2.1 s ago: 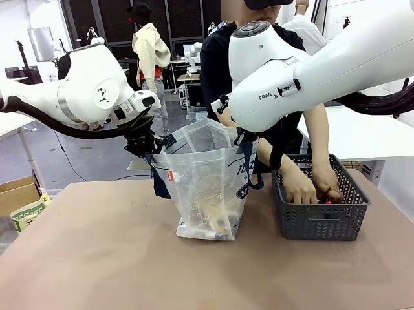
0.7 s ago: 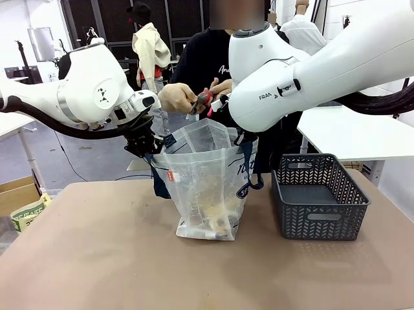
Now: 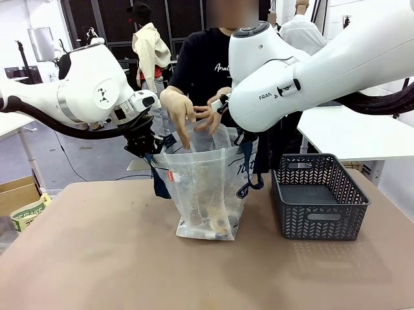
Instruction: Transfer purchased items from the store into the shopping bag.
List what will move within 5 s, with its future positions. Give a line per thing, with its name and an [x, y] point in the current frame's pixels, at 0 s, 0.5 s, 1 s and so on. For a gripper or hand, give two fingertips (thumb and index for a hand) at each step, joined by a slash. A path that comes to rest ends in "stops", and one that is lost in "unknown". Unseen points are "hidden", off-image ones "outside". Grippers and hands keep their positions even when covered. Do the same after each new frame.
dark gray perforated basket: [319, 198] [319, 198] [319, 198] [319, 198] [319, 198] [319, 198] [317, 191] [313, 159] [324, 130] [340, 121] [352, 122]
hand on the left: [193, 121]/[188, 148] [209, 112]/[209, 119] [206, 145]/[203, 154] outside outside outside outside [238, 135]/[243, 146] [290, 124]/[298, 133] [316, 115]/[323, 122] [333, 115]/[341, 122]
hand on the right: [195, 108]/[195, 117] outside outside outside outside [291, 154]/[297, 164] [297, 149]/[300, 161] [290, 127]/[291, 137] [285, 112]/[280, 121] outside outside
robot's left gripper: [158, 165]/[158, 165] [158, 165]/[158, 165] [158, 165]/[158, 165] [158, 165]/[158, 165] [158, 165]/[158, 165] [158, 165]/[158, 165] [160, 162]/[160, 162] [164, 160]/[164, 160] [164, 161]/[163, 161] [163, 161]/[163, 161] [171, 158]/[170, 158]
robot's right gripper: [252, 153]/[252, 153] [253, 153]/[252, 153] [253, 153]/[252, 153] [253, 153]/[252, 153] [253, 153]/[252, 153] [253, 153]/[252, 153] [255, 156]/[254, 156] [251, 156]/[251, 156] [251, 156]/[250, 156] [253, 159]/[252, 159] [240, 155]/[240, 155]

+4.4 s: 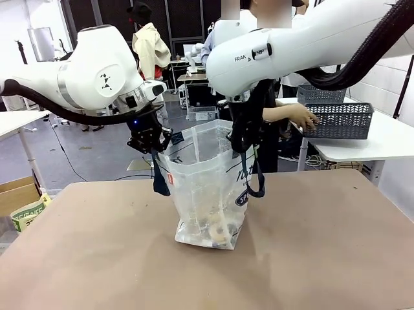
dark gray perforated basket: [337, 121] [349, 122] [362, 122] [369, 123] stops
hand on the left: [312, 116]/[320, 122] [330, 115]/[338, 122] [347, 115]/[356, 122] [343, 116]/[351, 122] [301, 140]/[304, 145] [270, 172]/[268, 179] [273, 171]/[270, 178] [280, 170]/[277, 177] stops
hand on the right: outside outside outside [324, 114]/[325, 124] [310, 110]/[308, 118] outside outside outside outside [305, 92]/[310, 95] [311, 96]/[314, 101]
robot's left gripper: [163, 162]/[162, 162] [168, 159]/[168, 160] [181, 155]/[181, 155] [188, 155]/[187, 155] [188, 156]/[188, 156] [191, 155]/[191, 155] [197, 155]/[196, 155] [209, 147]/[196, 152] [217, 141]/[194, 150] [220, 138]/[194, 148] [219, 135]/[193, 146]
robot's right gripper: [253, 158]/[253, 158] [243, 156]/[243, 156] [228, 152]/[227, 152] [221, 151]/[221, 151] [220, 152]/[220, 152] [214, 150]/[213, 150] stops

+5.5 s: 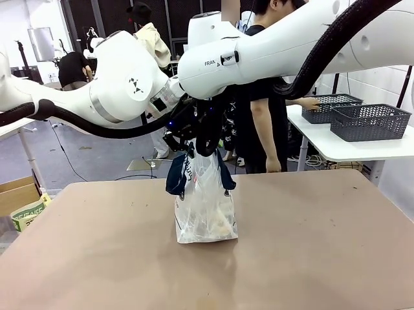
dark gray perforated basket: [331, 108] [342, 109] stops
hand on the left: [280, 169]/[277, 177] [278, 169]/[275, 177] [278, 169]/[275, 177] [278, 169]/[275, 177] [277, 170]/[274, 178] [274, 170]/[271, 178] [280, 171]/[278, 179] [283, 172]/[281, 180] [289, 174]/[286, 182] [292, 175]/[289, 183] [292, 176]/[290, 183]
hand on the right: [320, 101]/[320, 108] [329, 102]/[328, 108] [320, 96]/[319, 102] outside outside outside outside outside outside outside outside
robot's left gripper: [221, 147]/[196, 156] [217, 150]/[196, 156] [210, 152]/[202, 154] [206, 152]/[205, 152] stops
robot's right gripper: [212, 151]/[212, 151] [212, 151]/[212, 151] [212, 152]/[212, 152] [211, 152]/[210, 152] [214, 148]/[209, 148] [233, 143]/[212, 140] [261, 131]/[233, 124] [283, 117]/[257, 108] [298, 135]/[281, 138] [275, 111]/[260, 119] [274, 109]/[260, 117]

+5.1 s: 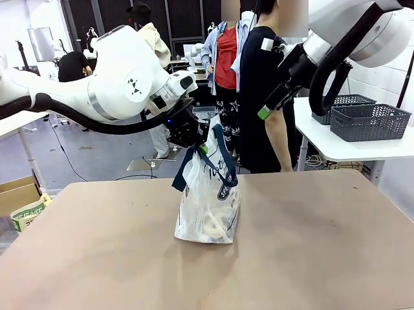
translucent shopping bag with navy handles: [208, 185] [207, 185] [166, 175] [128, 162] [86, 178] [71, 200] [71, 201] [71, 200] [71, 198] [70, 196] [69, 195]
robot's left gripper: [206, 152]/[205, 153] [203, 153]/[202, 153] [166, 135]/[165, 135] [118, 122]/[117, 122] [73, 141]/[71, 141] [60, 163]/[59, 163] [59, 164]/[58, 164] [67, 163]/[58, 163] [75, 148]/[49, 149] [82, 135]/[47, 137] [93, 130]/[58, 130]

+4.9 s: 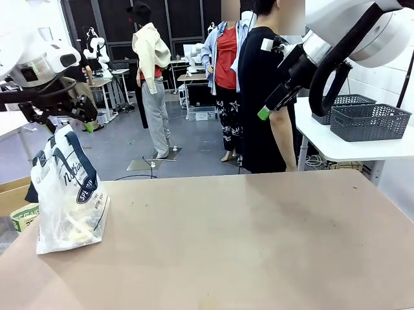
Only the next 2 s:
hand on the left: [298, 174]/[295, 182] [293, 173]/[290, 181] [282, 169]/[278, 176] [275, 168]/[271, 173] [272, 167]/[268, 172]
robot's left gripper: [89, 131]/[55, 132] [122, 141]/[97, 138] [132, 125]/[119, 119] [130, 129]/[121, 122] [131, 128]/[121, 122]

